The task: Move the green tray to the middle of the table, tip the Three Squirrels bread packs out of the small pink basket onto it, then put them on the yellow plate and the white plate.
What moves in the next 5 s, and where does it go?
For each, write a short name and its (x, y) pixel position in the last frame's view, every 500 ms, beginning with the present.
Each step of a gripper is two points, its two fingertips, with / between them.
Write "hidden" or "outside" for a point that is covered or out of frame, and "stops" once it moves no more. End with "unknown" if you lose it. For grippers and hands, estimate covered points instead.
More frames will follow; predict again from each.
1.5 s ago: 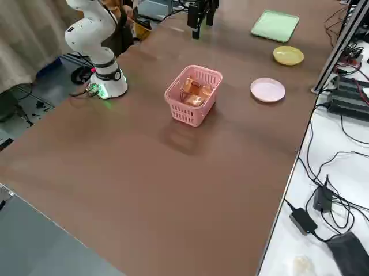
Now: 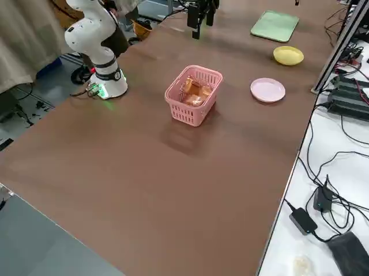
green tray: (275, 26) (275, 26) (275, 27) (267, 27) (255, 28) (245, 36) (235, 46) (228, 53) stops
robot's left gripper: (298, 3)/outside (287, 17)/(287, 13) (287, 17)/(287, 16) (283, 16)/(283, 16) (270, 16)/(270, 16) (255, 27)/(255, 27) (247, 36)/(248, 36) (249, 38)/(250, 37) (272, 16)/(275, 12) outside outside
robot's right gripper: (196, 38)/(209, 26) (196, 38)/(209, 26) (196, 38)/(209, 26) (196, 38)/(209, 26) (196, 38)/(208, 26) (196, 38)/(209, 26) (198, 37)/(209, 25) (197, 36)/(209, 24) (196, 39)/(207, 27) (202, 46)/(208, 35) (205, 61)/(208, 51)

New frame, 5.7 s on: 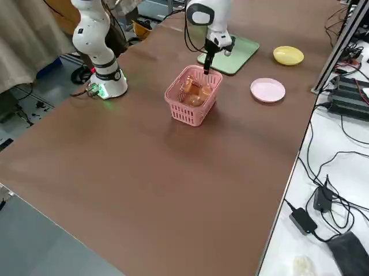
pink basket: (194, 95) (195, 94) (200, 91) (208, 83) (219, 56) (224, 43) (229, 34) (234, 25) (234, 22) (235, 19) (237, 20)
wrapped bread pack: (194, 101) (194, 100) (200, 98) (211, 91) (220, 66) (224, 54) (228, 46) (232, 38) (233, 35) (234, 32) (235, 33)
wrapped bread pack: (189, 86) (189, 85) (194, 83) (201, 75) (213, 48) (220, 37) (225, 29) (230, 21) (231, 18) (231, 15) hidden
wrapped bread pack: (205, 93) (205, 92) (210, 89) (218, 80) (230, 52) (235, 40) (238, 33) (240, 25) (241, 22) stops
wrapped bread pack: (195, 90) (196, 89) (200, 86) (207, 78) (220, 51) (225, 39) (230, 31) (234, 22) (235, 20) (236, 17) (238, 19)
robot's right gripper: (206, 74)/(210, 65) (202, 78)/(204, 73) (201, 77)/(201, 76) (210, 65)/(210, 65) (223, 37)/(224, 36) (233, 10)/(233, 9) (234, 3)/(235, 2) (236, 5)/(237, 4) outside outside outside

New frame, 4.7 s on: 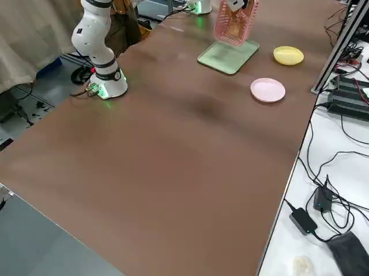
pink basket: (236, 18) (238, 21) (240, 22) (241, 22) (241, 22) (240, 21) (240, 21) (240, 22) (244, 19) (249, 16) (253, 14)
wrapped bread pack: (234, 30) (236, 34) (237, 36) (236, 37) (235, 43) (232, 54) (229, 63) stops
wrapped bread pack: (232, 14) hidden hidden hidden hidden hidden (221, 49) stops
wrapped bread pack: (243, 18) (244, 22) (244, 25) (244, 29) (242, 33) (238, 39) (235, 45) (236, 46) (236, 48) (236, 50) (236, 51)
wrapped bread pack: (237, 16) (239, 20) (241, 22) (242, 23) (242, 25) (241, 30) (239, 35) (240, 36) stops
robot's right gripper: outside outside outside outside (235, 0)/outside (233, 2)/(233, 1) (232, 2)/(232, 1) (232, 6)/(231, 5) (234, 4)/(234, 3) outside outside

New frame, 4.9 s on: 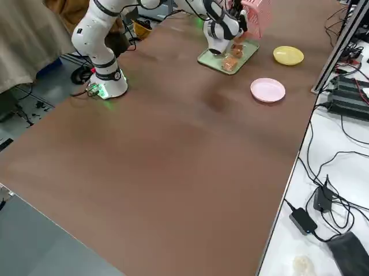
pink basket: (253, 14) (253, 14) (254, 13) (255, 13) (256, 12) (256, 12) (257, 12) (259, 8) (258, 11) (255, 20) (253, 29)
robot's left gripper: outside outside outside outside outside outside outside outside outside outside (264, 12)/(268, 6)

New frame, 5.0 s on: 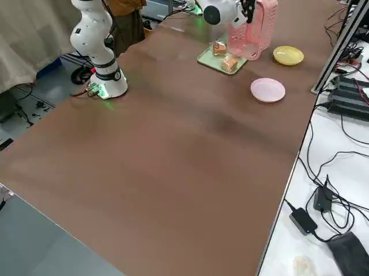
pink basket: (253, 29) (234, 60) (216, 77) (199, 91) (182, 104) (179, 108) stops
wrapped bread pack: (236, 50) hidden hidden hidden (236, 51) (236, 51) (236, 51) (236, 51) (239, 48) (242, 46) (245, 44)
robot's left gripper: (264, 12)/(268, 6) (254, 35)/(255, 29) (250, 46)/(252, 38) (238, 47)/(241, 39) (241, 39)/(244, 30) (255, 28)/(257, 20) (247, 47)/(250, 38) (238, 54)/(245, 46) (231, 54)/(240, 47) (234, 54)/(243, 47) (251, 50)/(259, 42)
robot's right gripper: outside (234, 33)/(234, 32) (219, 52)/(219, 51) (202, 70)/(203, 69) (189, 84)/(190, 83) (190, 93)/(191, 91) (189, 94)/(191, 91) (191, 92)/(194, 87) (200, 78)/(209, 66) (201, 48)/(214, 36) (184, 34)/(199, 24)

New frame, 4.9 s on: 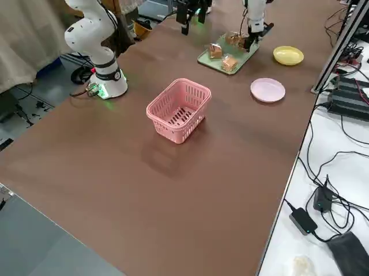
robot's left gripper: (247, 51)/(255, 43) (263, 45)/(271, 37) (264, 43)/(271, 35) (234, 45)/(243, 37) (220, 48)/(230, 40) (220, 48)/(230, 40) (237, 38)/(246, 29) outside outside outside outside

